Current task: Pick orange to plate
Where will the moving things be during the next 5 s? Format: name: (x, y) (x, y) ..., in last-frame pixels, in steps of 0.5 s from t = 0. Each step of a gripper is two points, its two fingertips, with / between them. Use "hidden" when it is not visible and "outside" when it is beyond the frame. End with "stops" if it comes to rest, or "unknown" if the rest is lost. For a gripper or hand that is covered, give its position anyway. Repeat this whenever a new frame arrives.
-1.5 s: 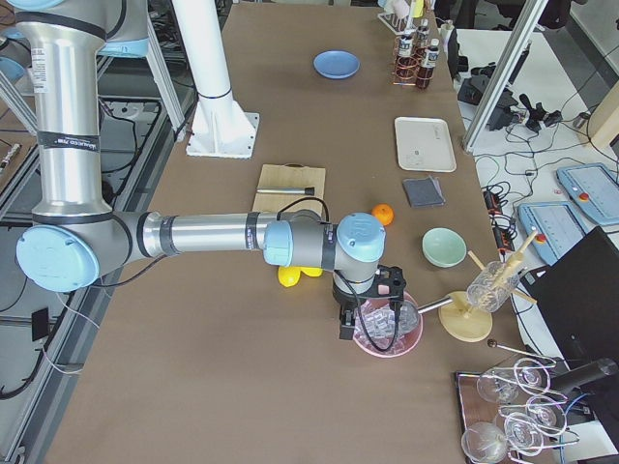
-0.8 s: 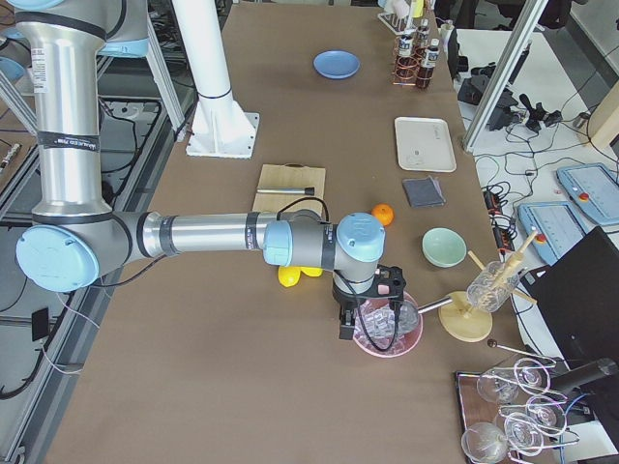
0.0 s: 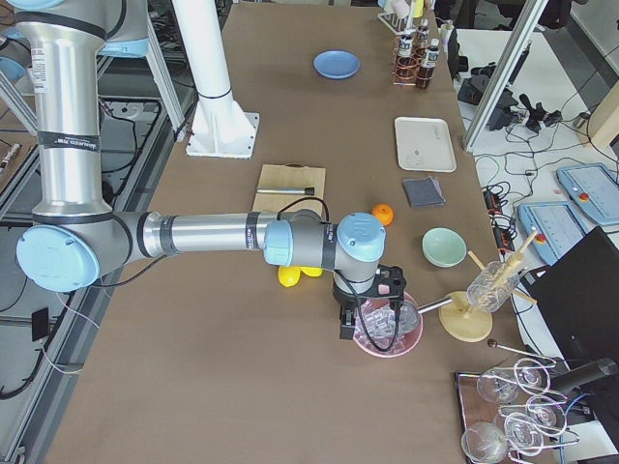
left gripper: outside outside outside outside outside outside (342, 48)/(342, 43) (341, 51)/(341, 47) (340, 55)/(340, 50) (340, 57)/(340, 54) (347, 60)/(347, 58)
right gripper: (345, 338)/(345, 321) (344, 337)/(344, 319) (343, 335)/(343, 317) (356, 320)/(355, 303) (372, 300)/(370, 285) (369, 277)/(367, 263) (367, 263)/(366, 249) stops

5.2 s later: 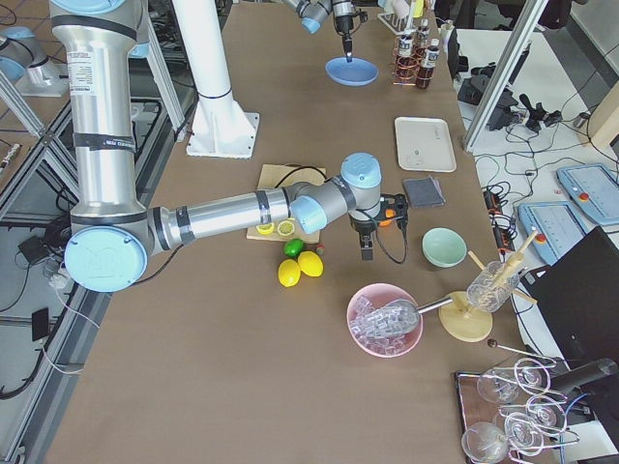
blue plate: (351, 72) (346, 109) (345, 130) (344, 136) stops
orange: (382, 215) (382, 215) (382, 215) (382, 215) (382, 215) (382, 215) (382, 215) (382, 215) (382, 214) (383, 207) (384, 199)
left gripper: (349, 62)/(349, 59) (344, 96)/(344, 93) (341, 116)/(341, 112) (345, 116)/(344, 110) (354, 89)/(354, 83) (364, 58)/(364, 52) outside outside outside outside outside
right gripper: (368, 259)/(366, 246) (367, 260)/(366, 247) (367, 261)/(366, 247) (370, 257)/(368, 243) (379, 238)/(378, 225) (390, 219)/(388, 206) (390, 221)/(388, 208) (390, 223)/(389, 209) (390, 223)/(389, 210) (388, 216)/(387, 203) (386, 209)/(385, 197)

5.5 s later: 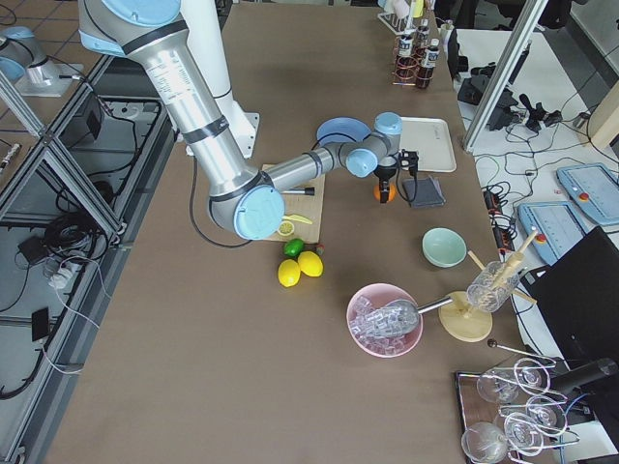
orange: (385, 192) (366, 167) (348, 142) (343, 135) (343, 135) (342, 135) hidden hidden (342, 135) stops
right gripper: (384, 202)/(383, 190) (364, 176)/(364, 166) (344, 150)/(344, 141) (347, 142)/(348, 134) (358, 140)/(359, 132) (373, 144)/(373, 136) (394, 196)/(394, 185) (389, 270)/(388, 255) (366, 329)/(366, 312) (354, 340)/(355, 322) (343, 351)/(344, 333)

